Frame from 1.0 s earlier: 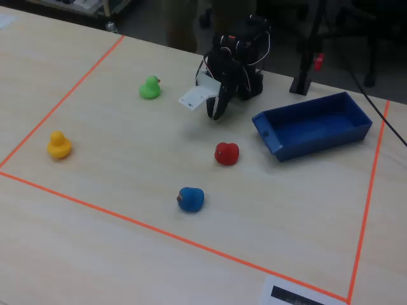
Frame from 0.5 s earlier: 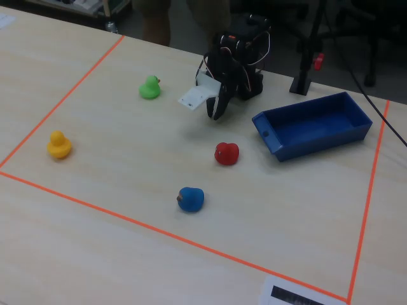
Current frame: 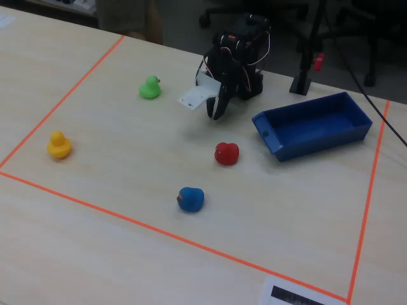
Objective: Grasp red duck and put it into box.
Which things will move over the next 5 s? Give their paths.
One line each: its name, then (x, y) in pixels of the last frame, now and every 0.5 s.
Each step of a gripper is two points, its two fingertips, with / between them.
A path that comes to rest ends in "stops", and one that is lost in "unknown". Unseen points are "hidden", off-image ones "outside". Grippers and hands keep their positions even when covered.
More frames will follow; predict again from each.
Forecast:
red duck: (227, 154) (227, 154) (227, 154) (227, 154) (227, 154) (227, 154) (227, 154) (227, 154) (226, 153) (256, 113) (272, 110)
black robot gripper: (211, 118)/(215, 119) (211, 118)/(215, 119) (209, 116)/(218, 120) (208, 115)/(220, 121) (207, 113)/(223, 122) (211, 125)/(230, 135) (215, 136)/(237, 147) (218, 145)/(238, 156) (220, 150)/(230, 158) (251, 113)/(259, 119) (269, 106)/(282, 110)

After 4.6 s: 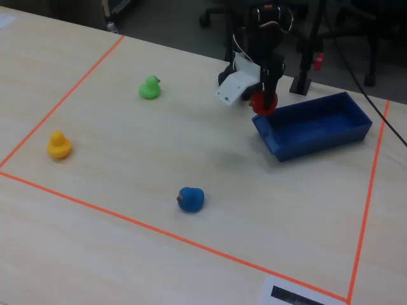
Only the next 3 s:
red duck: (264, 103) (274, 112) (283, 120) (293, 129) (282, 132) stops
black robot gripper: (259, 103)/(267, 109) (271, 106)/(285, 110) (284, 110)/(304, 112) (296, 113)/(322, 113) (216, 118)/(221, 119) (214, 118)/(219, 119) (212, 118)/(217, 119)

